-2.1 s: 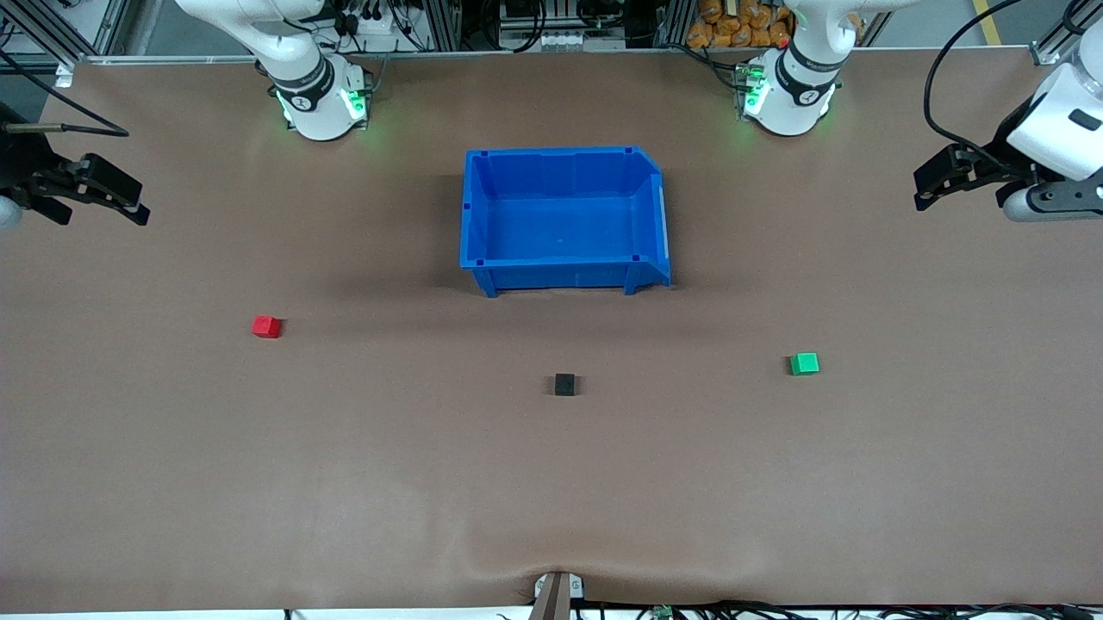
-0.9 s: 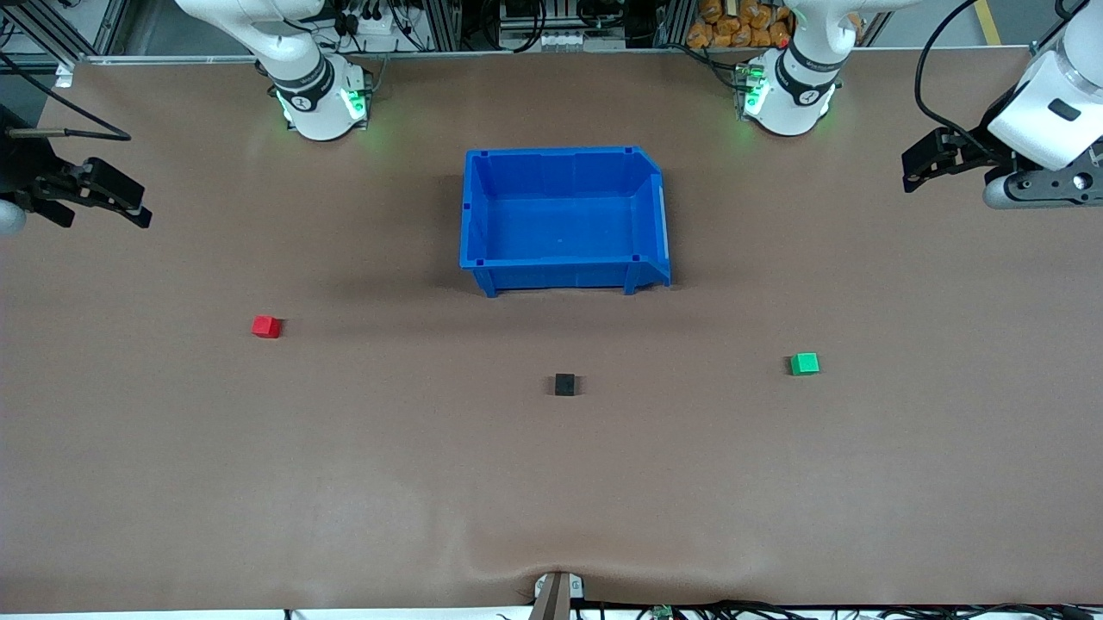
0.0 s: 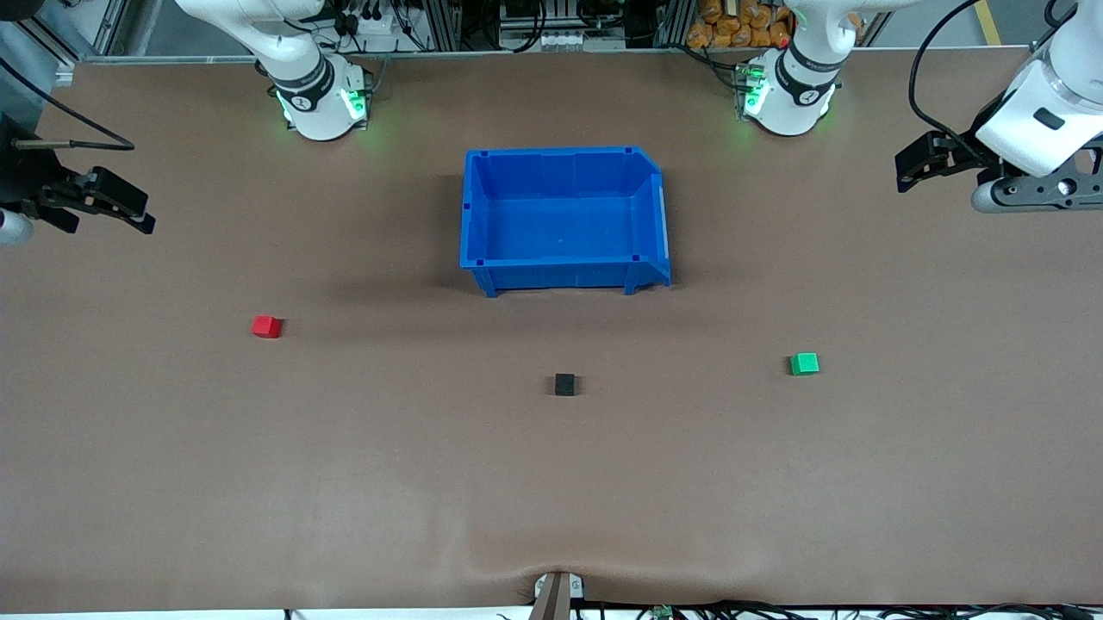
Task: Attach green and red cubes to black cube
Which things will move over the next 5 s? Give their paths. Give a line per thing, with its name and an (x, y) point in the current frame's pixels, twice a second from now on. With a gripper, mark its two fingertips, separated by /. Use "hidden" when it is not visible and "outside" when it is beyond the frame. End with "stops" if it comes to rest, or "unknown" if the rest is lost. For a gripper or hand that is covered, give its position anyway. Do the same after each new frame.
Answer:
left gripper: (150, 231)/(152, 219) (153, 235)/(154, 223) (159, 243)/(160, 233) (167, 250)/(169, 239) (175, 257)/(177, 245) (182, 262)/(185, 249) (188, 270)/(190, 258) (188, 277)/(190, 265) (192, 286)/(194, 274) (196, 292)/(197, 281) (199, 299)/(200, 287)
right gripper: (900, 189)/(898, 174) (897, 200)/(893, 185) (887, 238)/(886, 223) (872, 278)/(870, 263) (850, 316)/(849, 302) (833, 340)/(832, 326) (812, 353)/(810, 339) (803, 363)/(803, 349) (794, 369)/(792, 357) stops

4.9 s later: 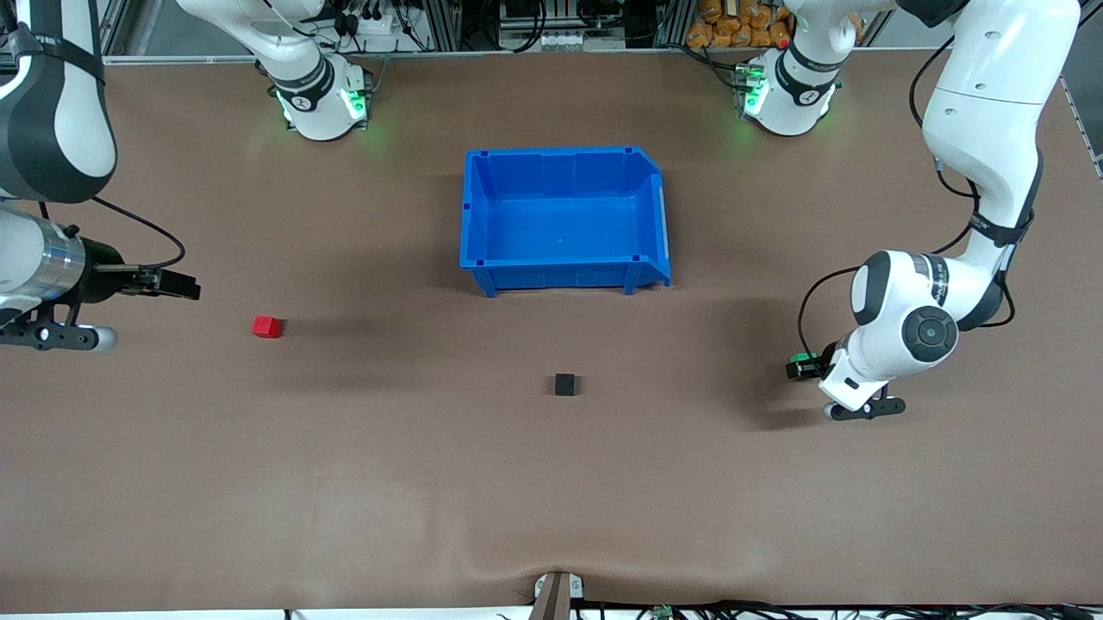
green cube: (805, 363) (805, 363) (801, 363) (783, 367) (749, 372) (714, 380) (688, 388) (654, 393) (623, 396) (610, 393) (598, 390)
left gripper: (198, 298)/(200, 286) (200, 305)/(202, 293) (207, 314)/(207, 303) (212, 317)/(214, 307) (218, 319)/(218, 307) (224, 321)/(225, 309) (230, 326)/(232, 314) (237, 330)/(239, 318) (244, 333)/(246, 320) (251, 334)/(252, 321) (258, 335)/(258, 322)
right gripper: (789, 377)/(789, 362) (796, 375)/(794, 360) (793, 376)/(791, 360) (779, 384)/(773, 369) (752, 392)/(742, 376) (723, 405)/(711, 387) (699, 412)/(685, 395) (666, 416)/(653, 396) (637, 418)/(625, 397) (623, 414)/(613, 392) (610, 410)/(601, 387)

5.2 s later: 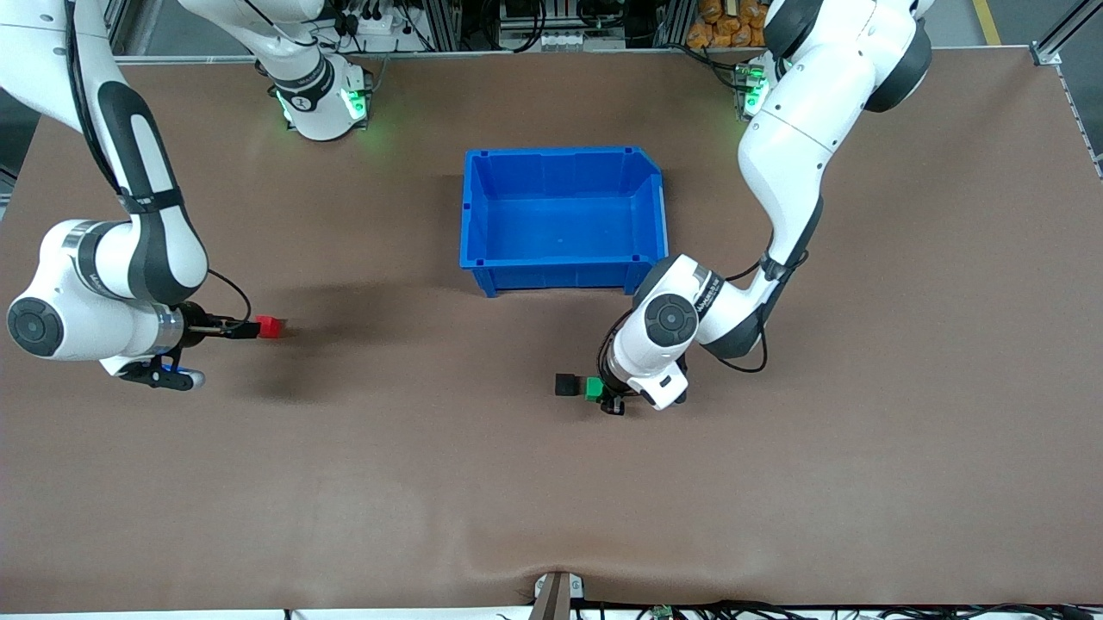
green cube: (593, 389) (590, 387) (587, 384) (584, 379) (579, 372) (577, 366) stops
black cube: (565, 384) (567, 383) (568, 383) (567, 380) (562, 374) (560, 367) stops
left gripper: (260, 336)/(260, 322) (266, 339)/(266, 325) (271, 343)/(271, 329) (276, 344)/(276, 331) (281, 344)/(279, 331) (280, 344)/(278, 330) (279, 342)/(277, 329) (275, 341)/(274, 328) (272, 340)/(273, 328) (273, 346)/(276, 330) (278, 348)/(282, 331)
right gripper: (605, 408)/(596, 386) (602, 406)/(594, 384) (598, 404)/(591, 382) (594, 400)/(587, 377) (588, 393)/(582, 370) (586, 388)/(581, 365) (587, 386)/(582, 364) (601, 394)/(597, 376) (626, 400)/(623, 386) (697, 393)/(686, 383) (763, 376)/(750, 365)

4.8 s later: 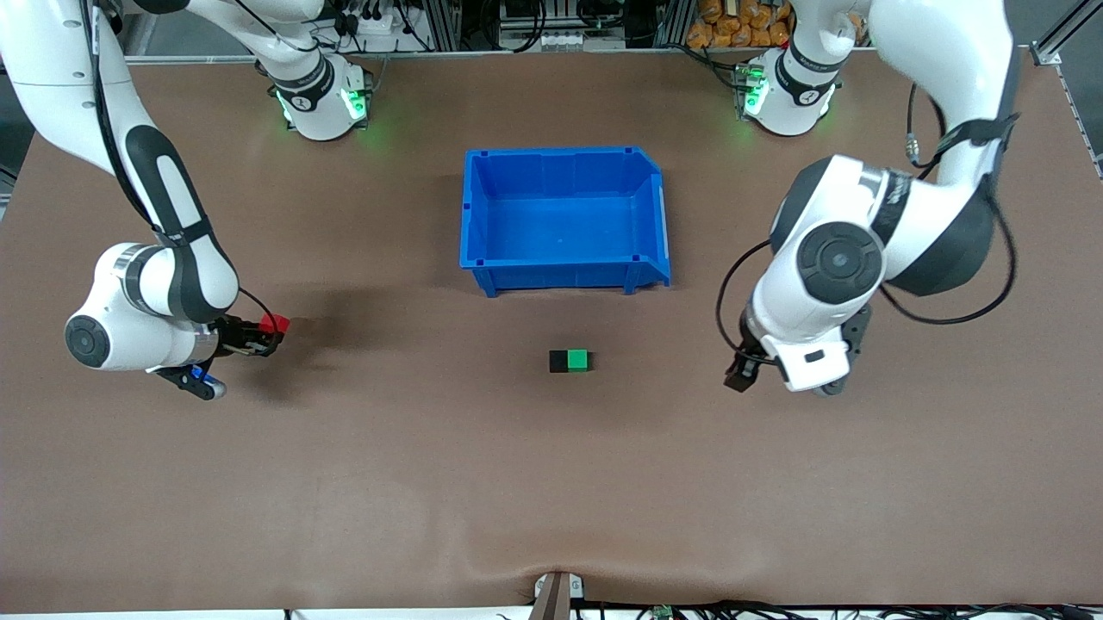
red cube: (274, 327) (284, 331) (299, 332) (314, 334) (331, 335) (349, 339) (364, 340) (379, 342) (394, 345) (409, 348) (425, 350)
left gripper: (276, 348)/(279, 331) (283, 350)/(286, 332) (297, 350)/(297, 332) (311, 351)/(308, 331) (327, 353)/(321, 332) (345, 356)/(339, 332) (360, 357)/(354, 333) (375, 358)/(370, 334) (390, 360)/(385, 335) (404, 362)/(399, 338) (420, 363)/(416, 339)
right gripper: (738, 389)/(726, 379) (810, 351)/(797, 339) (862, 324)/(850, 308) (915, 297)/(904, 278) (960, 280)/(953, 259) (970, 254)/(968, 232) (938, 219)/(937, 199) (937, 205)/(935, 187) (917, 217)/(915, 199) (887, 243)/(885, 224) (879, 243)/(876, 222)

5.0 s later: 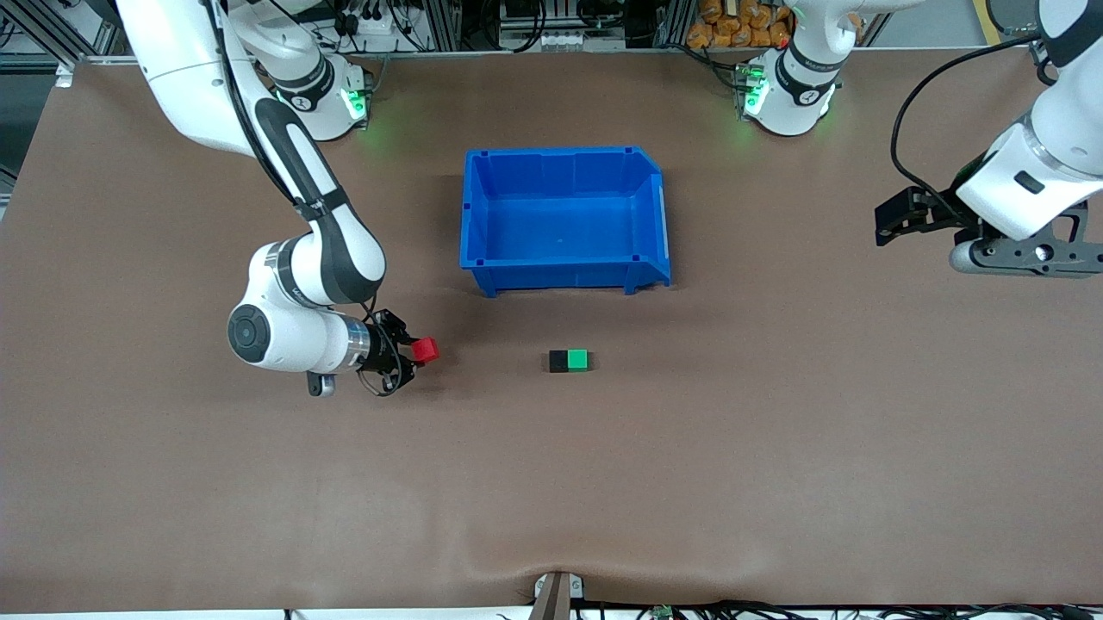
red cube: (424, 350) (436, 348) (447, 350) (459, 351) (471, 355) (481, 358) (493, 362) (504, 363) (512, 363) (522, 363) (533, 363)
left gripper: (419, 363)/(415, 339) (431, 363)/(426, 338) (442, 364)/(438, 339) (453, 365)/(450, 341) (466, 369)/(464, 343) (476, 372)/(474, 346) (487, 376)/(486, 350) (497, 377)/(497, 351) (506, 377)/(507, 351) (516, 377)/(517, 351) (527, 377)/(528, 351)
right gripper: (879, 243)/(875, 222) (884, 239)/(881, 219) (902, 237)/(901, 217) (920, 234)/(920, 215) (912, 225)/(912, 208) (906, 217)/(906, 200) (900, 217)/(899, 201) stops

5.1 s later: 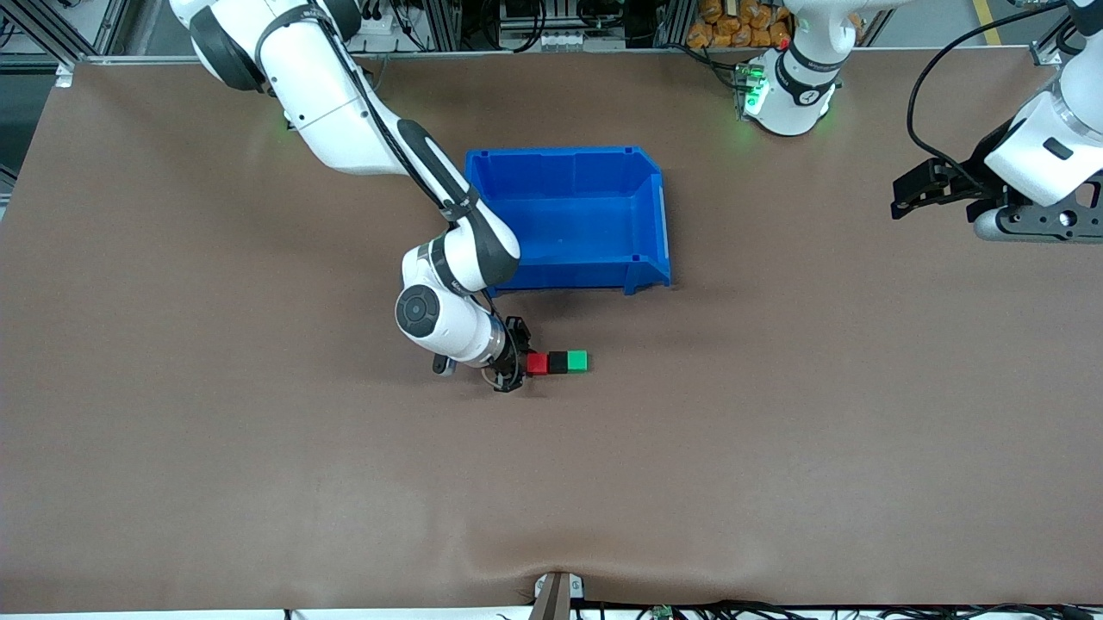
left gripper: (529, 377)/(531, 351) (533, 377)/(534, 350) (533, 377)/(534, 350) (531, 386)/(535, 345) (525, 393)/(532, 341) (520, 395)/(526, 344) (510, 401)/(517, 349) (501, 408)/(508, 356) (492, 415)/(499, 362) (482, 415)/(485, 360) (474, 420)/(474, 365)

